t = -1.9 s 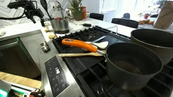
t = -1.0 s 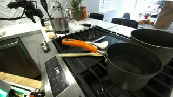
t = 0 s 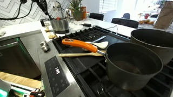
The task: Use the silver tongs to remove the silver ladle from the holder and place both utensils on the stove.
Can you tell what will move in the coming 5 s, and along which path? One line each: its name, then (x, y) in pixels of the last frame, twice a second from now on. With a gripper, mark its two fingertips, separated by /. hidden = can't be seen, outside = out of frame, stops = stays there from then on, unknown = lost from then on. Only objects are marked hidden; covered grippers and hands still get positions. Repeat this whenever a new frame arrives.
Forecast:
gripper: (47, 15)/(44, 12) (48, 15)/(46, 12) (48, 14)/(47, 11) (51, 14)/(52, 10) (55, 17)/(57, 13) (56, 20)/(59, 17) (57, 21)/(59, 20) (58, 22)/(60, 20) (58, 22)/(59, 21) (57, 20)/(58, 20) (56, 18)/(57, 18)

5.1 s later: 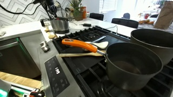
silver tongs: (64, 18) (64, 17) (64, 16) (63, 14) (62, 10) (61, 8) (60, 4) (59, 1) (59, 0) (59, 0) hidden
silver ladle: (67, 17) (66, 16) (66, 15) (66, 13) (65, 10) (64, 8) (63, 5) (63, 3) (62, 3) (62, 3) (63, 1)
gripper: (56, 18)/(57, 17) (56, 16)/(56, 16) (56, 15)/(57, 15) (55, 13)/(56, 13) (54, 10)/(54, 10) (53, 8)/(53, 7) (52, 4)/(52, 4) (51, 2)/(52, 1) outside (50, 1)/(51, 0) outside

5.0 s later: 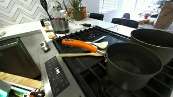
silver tongs: hidden hidden hidden hidden (71, 4) (71, 9) (72, 15) (83, 22) (87, 29) (86, 34) (84, 38)
silver ladle: (63, 1) (66, 3) (68, 5) (71, 9) (72, 13) (70, 17) (69, 22) (79, 28) (83, 32) (85, 37) (87, 43)
small steel scoop with flat handle: (92, 44) (92, 44) (92, 44) (92, 44) (92, 44) (92, 44) (92, 44) (92, 44) (92, 44) (90, 44) (87, 45)
gripper: outside outside outside (59, 3)/(60, 3) (60, 3)/(61, 3) (59, 10)/(61, 10) (62, 14)/(64, 15) (71, 18)/(72, 19) (76, 23)/(76, 24) (76, 26)/(77, 27) (75, 26)/(78, 27)

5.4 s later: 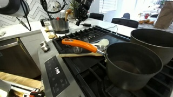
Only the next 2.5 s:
gripper: (77, 26)/(77, 26) (77, 18)/(81, 19) (79, 2)/(84, 6) (80, 2)/(81, 6) (75, 3)/(75, 7) (61, 7)/(59, 10)

